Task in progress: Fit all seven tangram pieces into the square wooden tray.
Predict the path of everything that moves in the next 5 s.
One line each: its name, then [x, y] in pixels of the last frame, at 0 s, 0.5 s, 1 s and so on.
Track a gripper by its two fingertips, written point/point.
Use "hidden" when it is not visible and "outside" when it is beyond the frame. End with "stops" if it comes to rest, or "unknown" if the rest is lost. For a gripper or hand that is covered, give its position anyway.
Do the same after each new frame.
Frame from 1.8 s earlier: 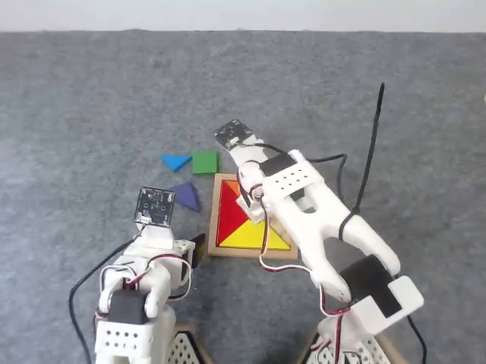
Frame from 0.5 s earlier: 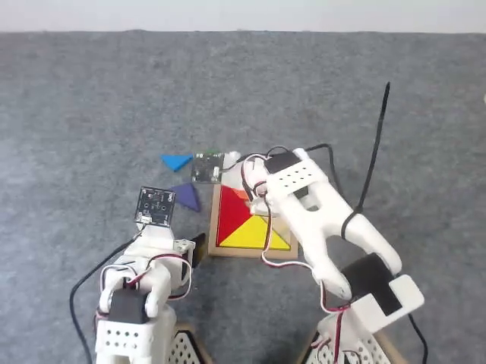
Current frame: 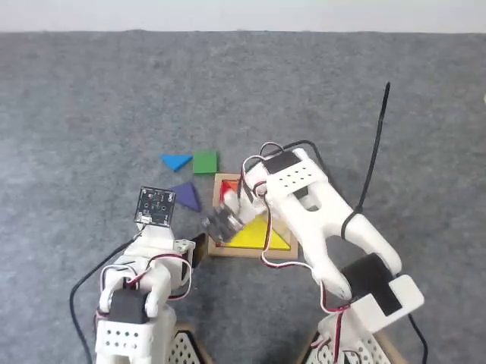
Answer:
right gripper: [267, 209]/[260, 197] [267, 201]/[263, 188] [267, 193]/[266, 178] [267, 185]/[269, 168] [254, 191]/[260, 179] [241, 196]/[251, 189] [243, 197]/[252, 190] [273, 200]/[283, 195] [271, 204]/[280, 199] [259, 209]/[268, 203] [265, 211]/[274, 205]

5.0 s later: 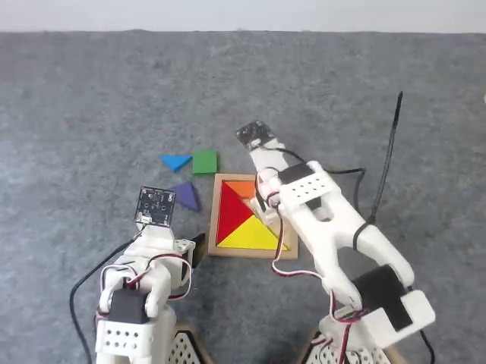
left gripper: [169, 235]/[204, 234] [169, 235]/[204, 234] [169, 235]/[204, 234] [169, 235]/[204, 234] [170, 225]/[206, 226] [175, 201]/[210, 204] [179, 176]/[214, 182] [183, 160]/[216, 166] [186, 159]/[217, 164] [189, 165]/[220, 170] [191, 162]/[219, 167]
right gripper: [265, 211]/[274, 205] [262, 209]/[271, 202] [254, 200]/[264, 194] [303, 211]/[313, 206] [336, 221]/[347, 217] [345, 230]/[356, 228] [354, 240]/[365, 238] [360, 246]/[371, 244] stops

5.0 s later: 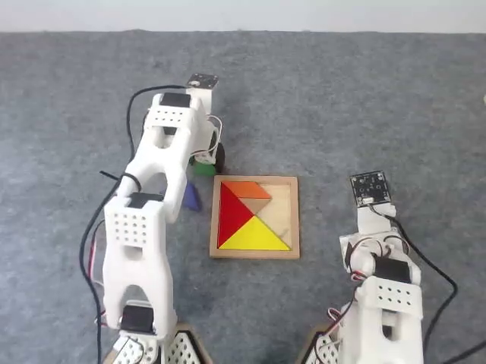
green square: [204, 163] [196, 147] hidden hidden hidden [273, 215] stops
small blue triangle: hidden [174, 160] [174, 160] [174, 160] [174, 160] [174, 160] [174, 160] [174, 160] [171, 161] [167, 163] [161, 174]
left gripper: [191, 162]/[219, 167] [185, 146]/[210, 152] [216, 171]/[239, 182] [248, 196]/[268, 212] [261, 205]/[283, 223] [258, 199]/[282, 218] [245, 188]/[269, 204] [226, 176]/[251, 190] [199, 169]/[221, 181] [173, 162]/[191, 173] [156, 165]/[170, 175]
right gripper: [360, 246]/[371, 244] [360, 246]/[371, 244] [366, 246]/[377, 245] [372, 247]/[383, 247] stops

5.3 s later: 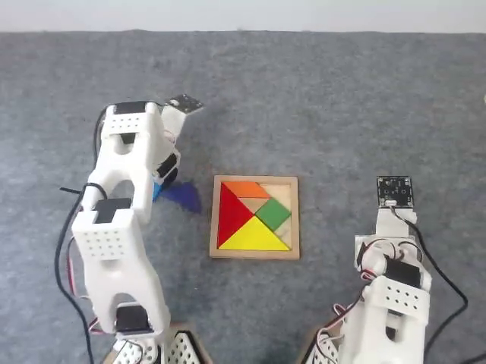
small blue triangle: [155, 190] [153, 191] [155, 189] [157, 186] [164, 180] [176, 168] [177, 168] [175, 170] hidden [106, 213] [106, 213]
left gripper: [153, 176]/[166, 187] [125, 180]/[141, 196] [136, 178]/[147, 196] [147, 176]/[154, 195] [156, 168]/[163, 186] [163, 153]/[176, 166] [167, 156]/[182, 169] [166, 160]/[179, 174] [137, 159]/[147, 169] [96, 196]/[106, 208] [87, 210]/[98, 225]

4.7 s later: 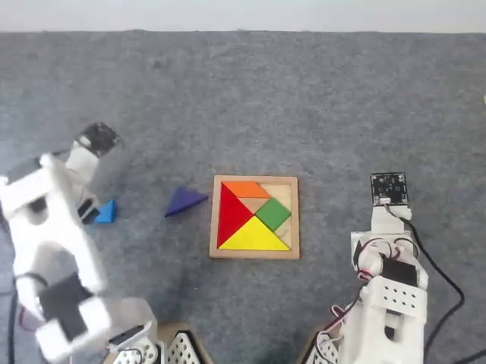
small blue triangle: [106, 213] [107, 212] [109, 210] [107, 211] hidden [103, 199] hidden hidden hidden hidden hidden
left gripper: [79, 211]/[90, 223] [92, 210]/[104, 227] [98, 205]/[111, 223] [100, 205]/[112, 222] [101, 205]/[111, 219] [96, 198]/[106, 211] [144, 189]/[154, 201] [196, 192]/[207, 203] [228, 204]/[241, 212] [259, 215]/[274, 222] [271, 220]/[287, 225]
right gripper: [371, 244]/[381, 243] [371, 243]/[381, 242] [371, 243]/[381, 242] [371, 243]/[381, 242] [371, 243]/[381, 242] [371, 243]/[381, 242] [371, 243]/[381, 242] [373, 243]/[383, 243] [377, 244]/[387, 244] [380, 245]/[391, 245] [382, 245]/[393, 246]

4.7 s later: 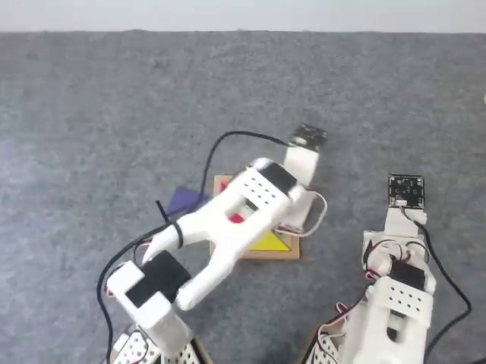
left gripper: [271, 220]/[287, 225] [271, 220]/[287, 225] [271, 220]/[287, 225] [270, 219]/[287, 225] [268, 212]/[286, 218] [267, 208]/[284, 215] [269, 218]/[285, 225] [208, 184]/[226, 190] [172, 171]/[195, 176] [172, 183]/[199, 189] [169, 186]/[194, 192]

